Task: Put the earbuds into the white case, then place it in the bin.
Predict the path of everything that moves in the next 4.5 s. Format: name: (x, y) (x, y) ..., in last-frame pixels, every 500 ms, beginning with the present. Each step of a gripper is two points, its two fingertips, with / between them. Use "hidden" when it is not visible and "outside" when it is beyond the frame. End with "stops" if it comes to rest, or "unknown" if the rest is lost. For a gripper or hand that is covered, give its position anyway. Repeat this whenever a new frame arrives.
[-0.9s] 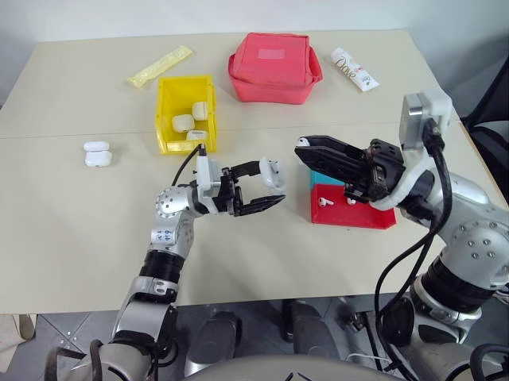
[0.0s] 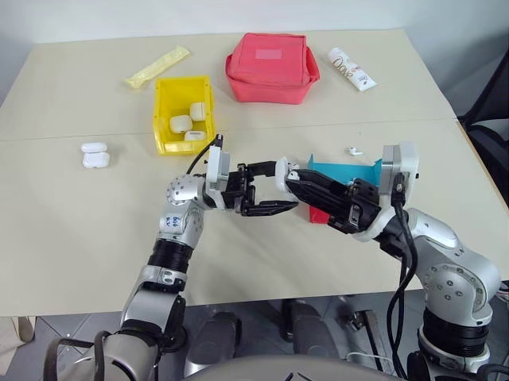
white earbud case: (286, 176) (290, 179) (289, 178) (287, 176) (285, 175) (299, 178) (294, 178) (261, 159) (207, 122) (181, 127)
white earbud: (293, 175) (297, 183) (296, 186) (294, 183) (291, 181) (306, 185) hidden hidden hidden hidden
left gripper: (288, 166)/(299, 204) (291, 169)/(302, 208) (289, 167)/(299, 205) (287, 165)/(297, 201) (285, 163)/(294, 197) (299, 166)/(303, 198) (293, 165)/(297, 198) (260, 146)/(267, 179) (204, 110)/(222, 132) (181, 83)/(209, 108)
right gripper: (285, 182)/(290, 171) (289, 190)/(295, 178) (304, 194)/(309, 180) (319, 193)/(326, 179) (335, 193)/(342, 177) (314, 159)/(317, 154) (289, 172)/(291, 167) (338, 171)/(342, 160) (347, 196)/(363, 156) (342, 201)/(360, 162)

